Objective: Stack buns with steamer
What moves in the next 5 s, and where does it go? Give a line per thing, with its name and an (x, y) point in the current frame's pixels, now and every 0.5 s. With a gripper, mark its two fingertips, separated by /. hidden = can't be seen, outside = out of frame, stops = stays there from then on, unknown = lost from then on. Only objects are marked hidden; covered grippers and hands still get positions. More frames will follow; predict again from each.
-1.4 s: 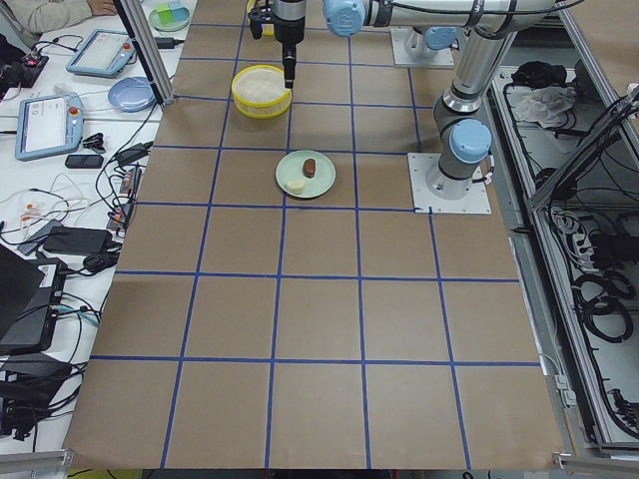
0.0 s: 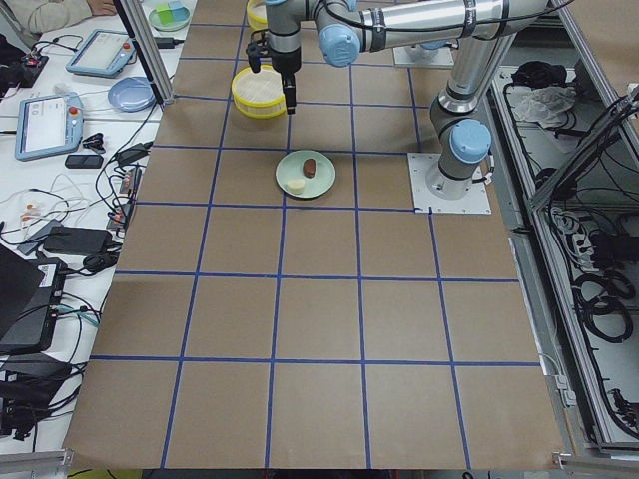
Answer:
pale cream bun: (296, 186) (296, 185) (296, 185) (297, 185) (295, 183) (293, 181) (280, 156) (267, 132) (257, 110) (257, 94) (257, 87)
brown bun: (310, 168) (310, 168) (310, 168) (310, 168) hidden hidden hidden hidden (284, 174) stops
robot's left gripper: (291, 116)/(288, 96) (288, 151)/(284, 131) (292, 183)/(287, 164) (292, 195)/(287, 177) (292, 192)/(291, 187) (287, 189)/(286, 188) (278, 184)/(277, 183) (258, 148)/(258, 147) (246, 107)/(245, 106) (245, 87)/(245, 86) (248, 88)/(246, 82)
robot's right gripper: outside outside outside outside (277, 3)/outside (277, 4)/outside (277, 4)/outside (277, 4)/(278, 0) (277, 2)/(277, 1) outside outside

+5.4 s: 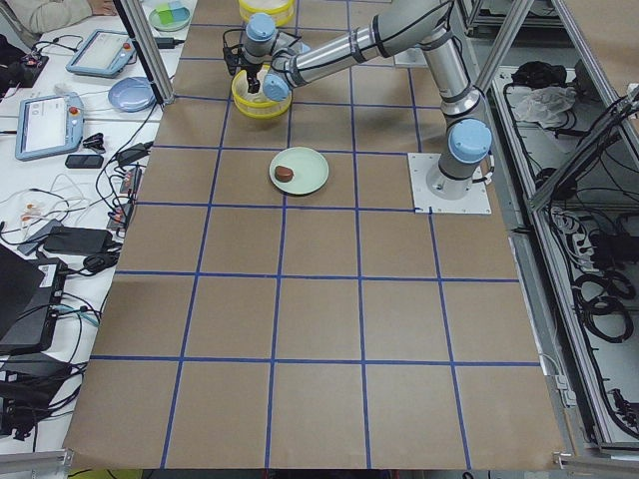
brown bun: (284, 174) (284, 174) (284, 174) (284, 174) (284, 174) (284, 174) (281, 170) (276, 163) (272, 155) (272, 143) (271, 133)
yellow steamer tray: (267, 5) (261, 12) (257, 20) (259, 39) (261, 57) (261, 67) (260, 70) (260, 72) stops
robot's left gripper: (250, 91)/(244, 73) (248, 96)/(244, 75) (253, 129)/(252, 109) (267, 163)/(275, 145) (274, 178)/(286, 160) (277, 180)/(286, 163) (280, 178)/(286, 165) (276, 170)/(277, 167) (269, 156)/(270, 153) (270, 143)/(271, 142) (268, 134)/(268, 132)
robot's right gripper: outside outside (269, 11)/(270, 10) (273, 36)/(274, 35) (276, 48)/(277, 46) (274, 53)/(275, 52) (273, 57)/(274, 56) stops

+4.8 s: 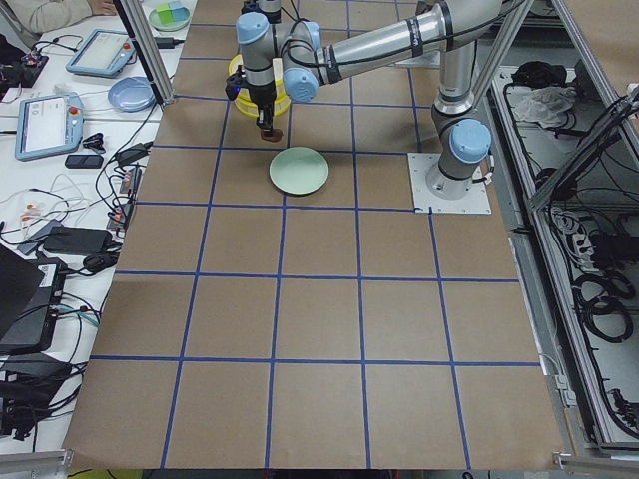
brown bun: (272, 135) (270, 130) (268, 124) (267, 117) (267, 111) (264, 99) (259, 83) (254, 67) (252, 69) (251, 76) (250, 81)
robot's left gripper: (269, 136)/(270, 134) (267, 131)/(268, 129) (266, 125)/(267, 124) (266, 121)/(266, 119) (266, 116)/(266, 114) (260, 91)/(259, 89) (258, 65)/(257, 63) (253, 67)/(251, 60) (256, 69)/(249, 47) (255, 72)/(249, 47) (254, 85)/(251, 62)
robot's right gripper: (273, 59)/(274, 58) (273, 60)/(274, 59) (273, 60)/(274, 58) (272, 60)/(274, 58) (269, 56)/(274, 49) (280, 22)/(285, 12) outside stops

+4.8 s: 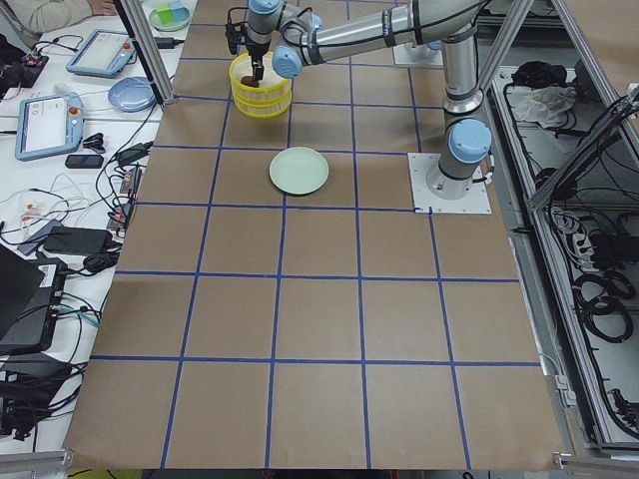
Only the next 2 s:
robot's left gripper: (255, 81)/(252, 58) (253, 97)/(252, 75) (278, 95)/(280, 76) (292, 81)/(294, 62) (294, 80)/(296, 61)

